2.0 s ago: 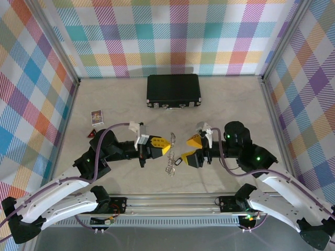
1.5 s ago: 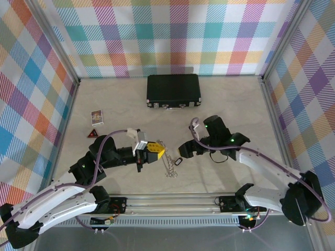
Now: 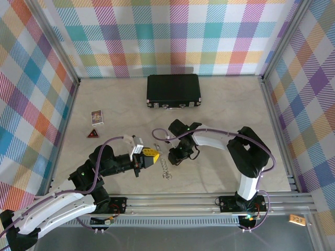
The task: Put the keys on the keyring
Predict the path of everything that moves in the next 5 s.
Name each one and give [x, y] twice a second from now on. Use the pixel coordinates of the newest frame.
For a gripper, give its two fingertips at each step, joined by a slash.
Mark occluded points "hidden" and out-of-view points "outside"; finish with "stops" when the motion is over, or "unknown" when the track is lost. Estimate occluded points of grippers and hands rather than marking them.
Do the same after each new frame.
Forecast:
key with black tag: [177, 162] [178, 162] [179, 163] [180, 164] [179, 163] [179, 163] [180, 163] [180, 163] [187, 166] [187, 163] [184, 161]
robot's right gripper: [172, 163]/[176, 161] [175, 162]/[175, 162] [180, 164]/[180, 163] [180, 163]/[182, 163] [176, 156]/[183, 153] [175, 160]/[181, 157] [178, 164]/[181, 162] [179, 162]/[179, 162] [190, 165]/[191, 165] [186, 160]/[188, 160] [183, 150]/[191, 148]

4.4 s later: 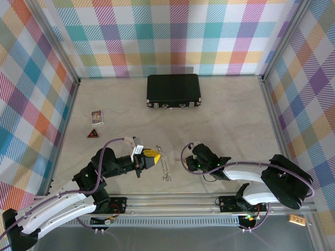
robot's right gripper: [187, 160]/[187, 160] [183, 155]/[192, 152] [178, 155]/[184, 153] [183, 160]/[188, 159] [183, 161]/[187, 160] [186, 162]/[186, 162] [188, 162]/[188, 162] [186, 161]/[186, 161] [189, 163]/[189, 163] [186, 155]/[196, 152] [181, 155]/[189, 154]

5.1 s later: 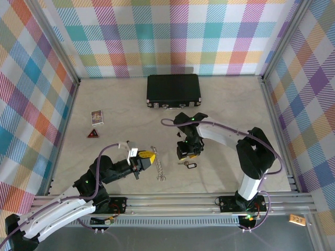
robot's right gripper: [182, 159]/[189, 158] [181, 164]/[187, 162] [185, 166]/[189, 164] [187, 165]/[189, 165] [191, 165]/[191, 165] [189, 164]/[189, 164] [187, 161]/[187, 161] [188, 165]/[193, 162] [182, 155]/[192, 152] [183, 165]/[190, 163] [184, 166]/[188, 164]

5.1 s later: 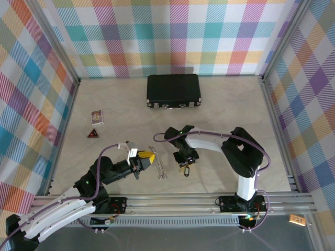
key with black tag: [186, 170] [186, 170] [186, 170] [186, 170] [187, 170] [176, 158] [165, 157] [170, 156] [169, 154] [169, 153] [167, 152]
robot's left gripper: [154, 154]/[154, 154] [154, 155]/[154, 155] [154, 155]/[154, 155] [154, 155]/[154, 155] [153, 154]/[153, 154] [156, 156]/[156, 156] [159, 151]/[159, 151] stops
robot's right gripper: [184, 166]/[188, 164] [185, 165]/[188, 164] [186, 164]/[188, 163] [187, 165]/[189, 164] [188, 164]/[188, 163] [179, 154]/[179, 154] [168, 153]/[168, 153] [171, 152]/[171, 152] [169, 149]/[169, 149] stops

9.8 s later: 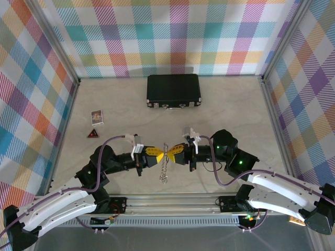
robot's right gripper: [168, 155]/[168, 155] [168, 157]/[168, 157] [169, 159]/[169, 159] [171, 161]/[171, 161] [172, 163]/[172, 160] [175, 152]/[176, 144] [170, 151]/[170, 145] [170, 152]/[170, 148] [168, 151]/[168, 148] [167, 152]/[167, 150] [166, 153]/[166, 153]

